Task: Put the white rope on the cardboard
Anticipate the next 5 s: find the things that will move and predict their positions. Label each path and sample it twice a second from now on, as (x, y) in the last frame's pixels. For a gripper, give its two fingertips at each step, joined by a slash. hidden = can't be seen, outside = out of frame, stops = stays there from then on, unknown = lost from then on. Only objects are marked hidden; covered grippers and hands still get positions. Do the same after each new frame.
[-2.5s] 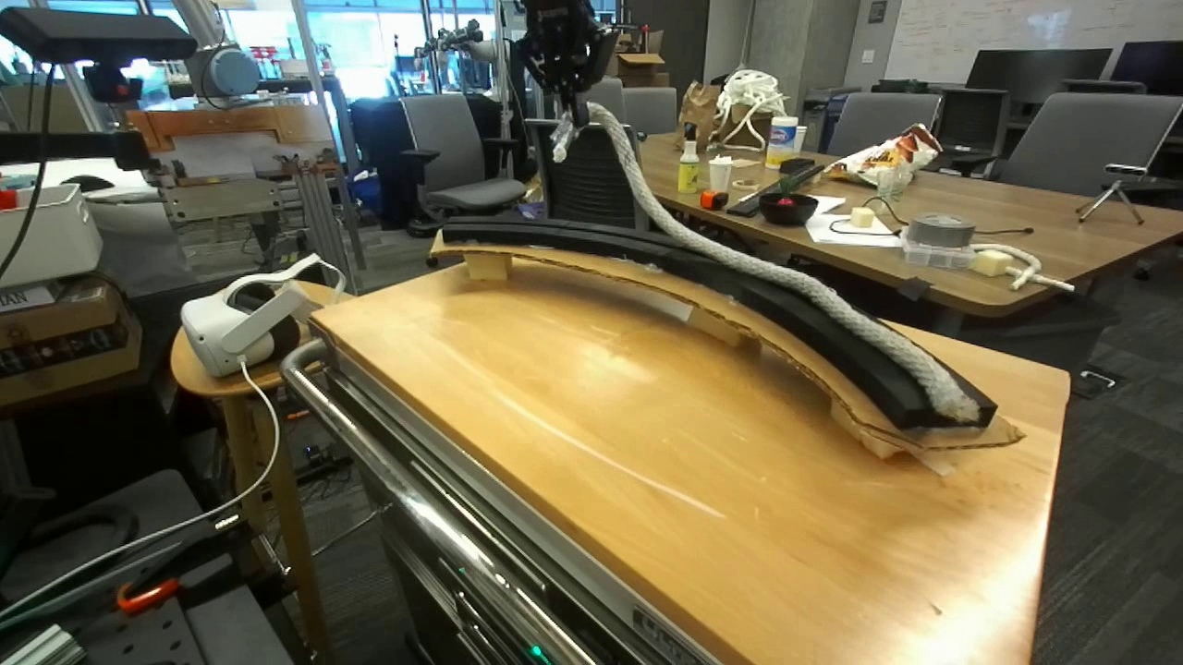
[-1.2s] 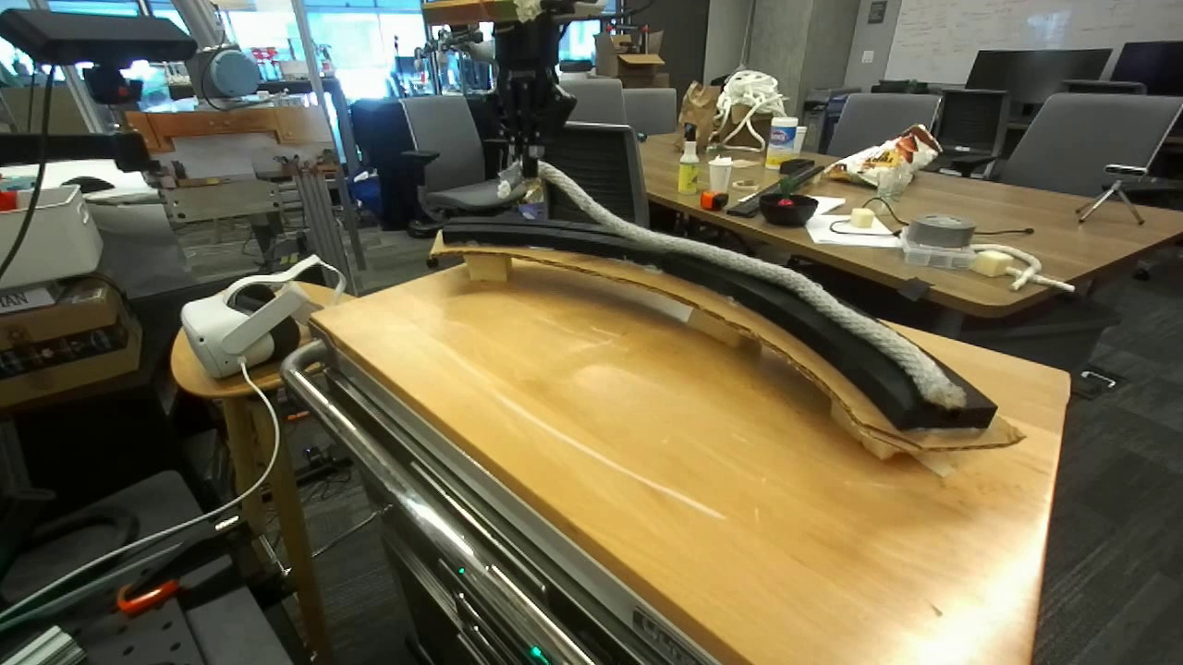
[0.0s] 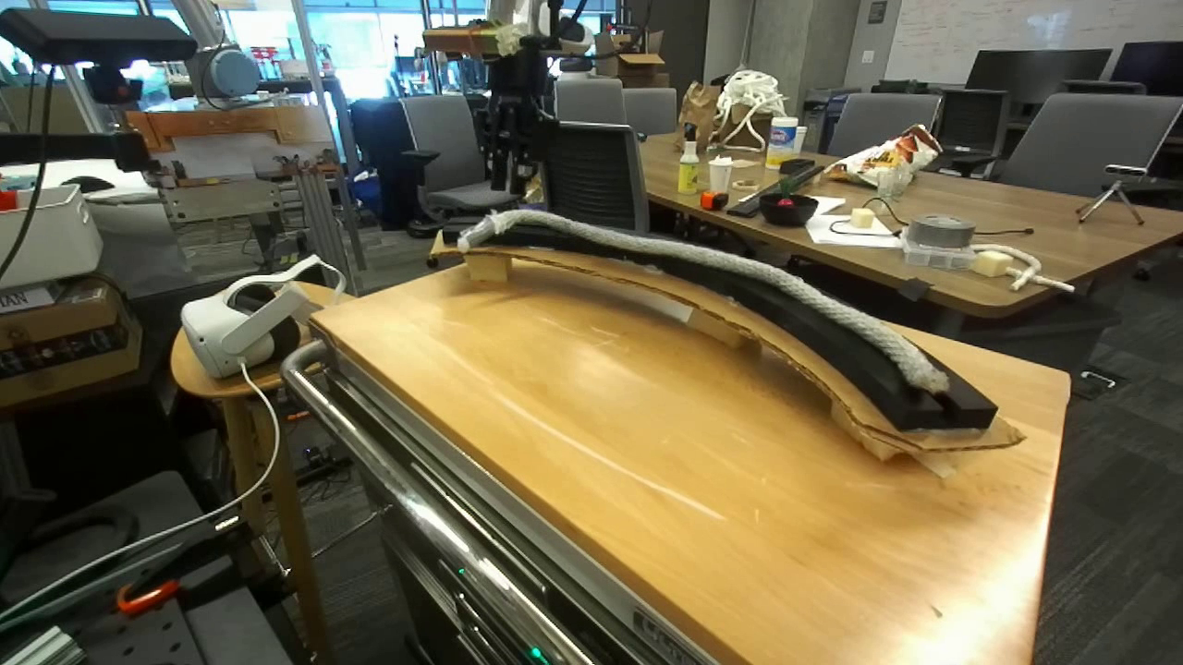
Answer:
gripper: (517, 194)/(499, 190) (527, 161)/(488, 144) (538, 164)/(496, 149) (490, 224)/(470, 209) (484, 234)/(465, 219) (509, 238)/(475, 234) (517, 234)/(492, 229) (506, 234)/(504, 233) (503, 235)/(501, 234) stops

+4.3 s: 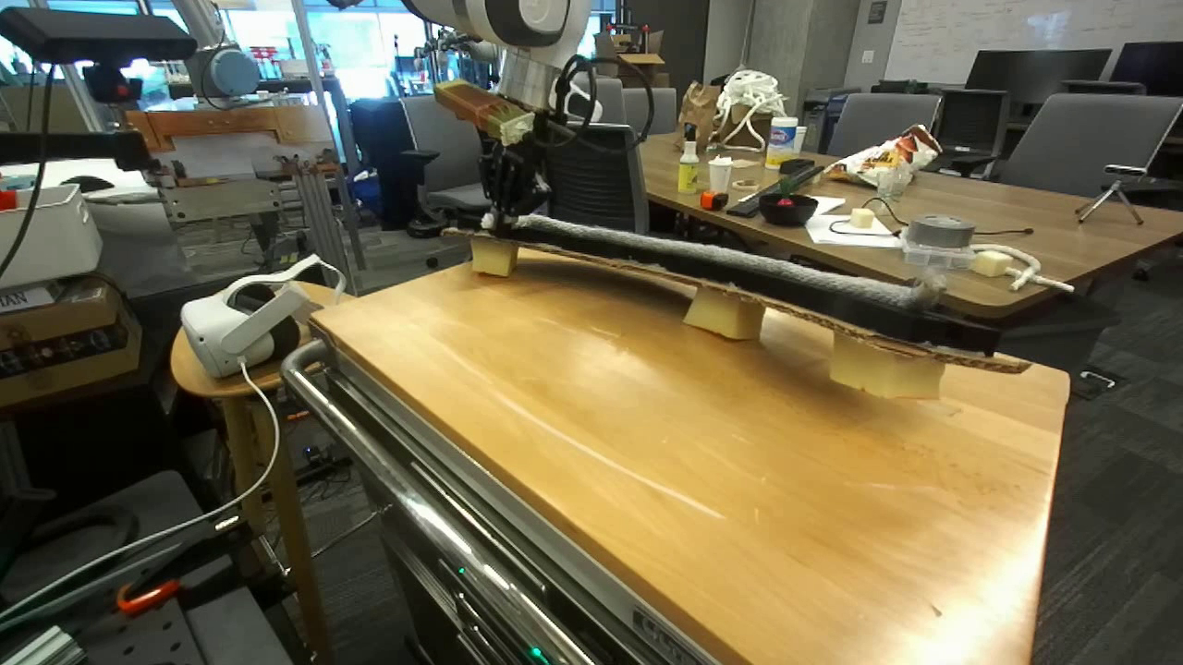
white rope: (713, 255) (713, 257) (713, 257) (704, 254) (701, 253) (699, 253) (696, 252) stops
gripper: (501, 238)/(499, 236) (497, 242)/(495, 240) (495, 243)/(493, 241) (476, 256)/(475, 255) (477, 252)/(475, 251) (474, 244)/(472, 242) (468, 234)/(462, 229) (471, 227)/(468, 224) (475, 220)/(473, 218) (476, 210)/(475, 208) (467, 216)/(461, 210)

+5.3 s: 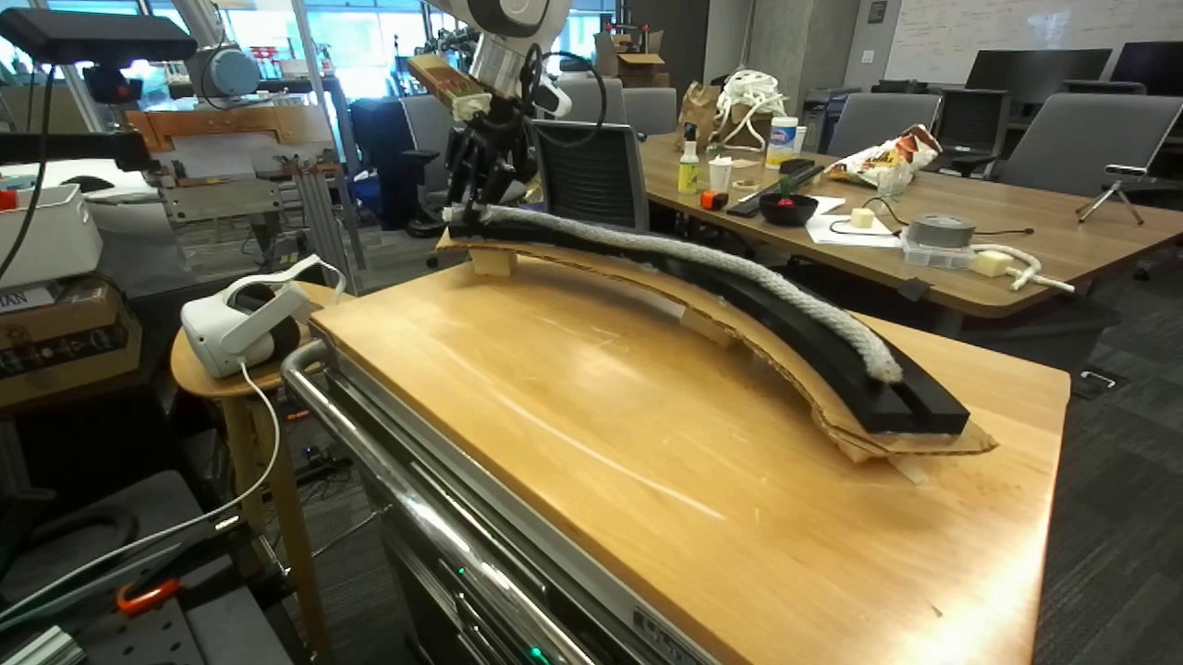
gripper: (468, 223)/(453, 208) (477, 217)/(451, 191) (477, 218)/(451, 191) (477, 175)/(463, 158) (456, 158)/(450, 143) (472, 172)/(478, 163) (495, 188)/(524, 182) (497, 192)/(530, 184) (545, 196)/(583, 176) (548, 211)/(585, 191) (565, 225)/(597, 207)

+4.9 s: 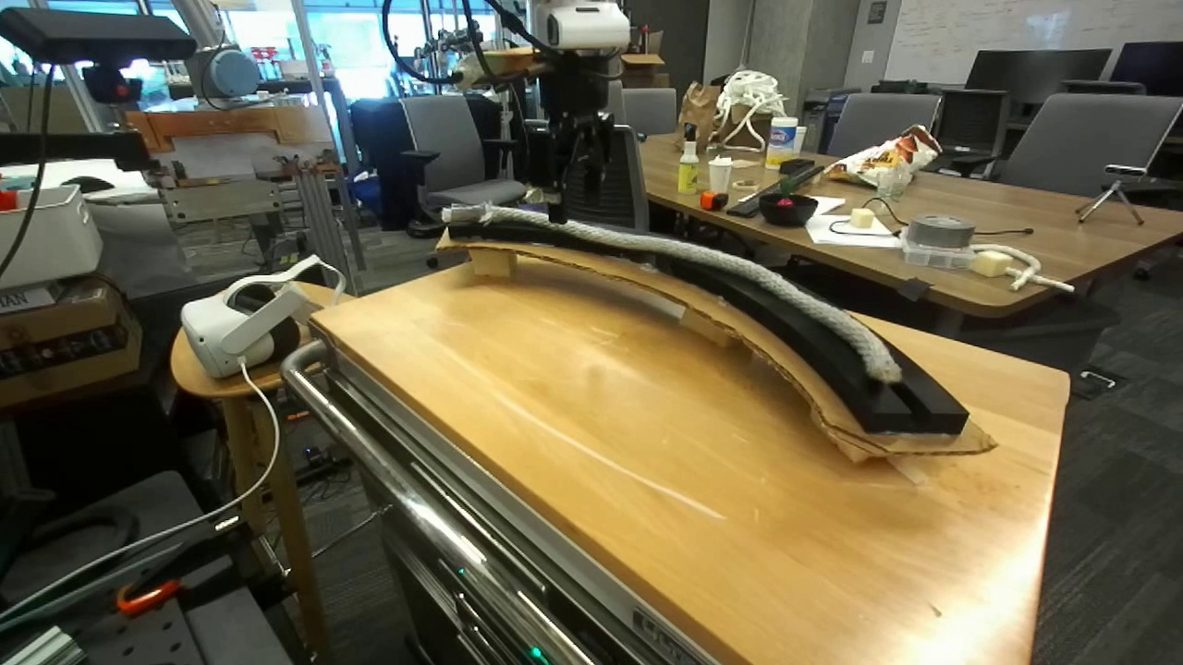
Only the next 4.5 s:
gripper: (560, 222)/(592, 204) (583, 235)/(612, 218) (593, 243)/(620, 228) (603, 244)/(614, 238) (608, 240)/(612, 238) (618, 223)/(621, 220) (609, 231)/(612, 229) (616, 234)/(621, 231) (626, 233)/(635, 229) (612, 188)/(631, 173)

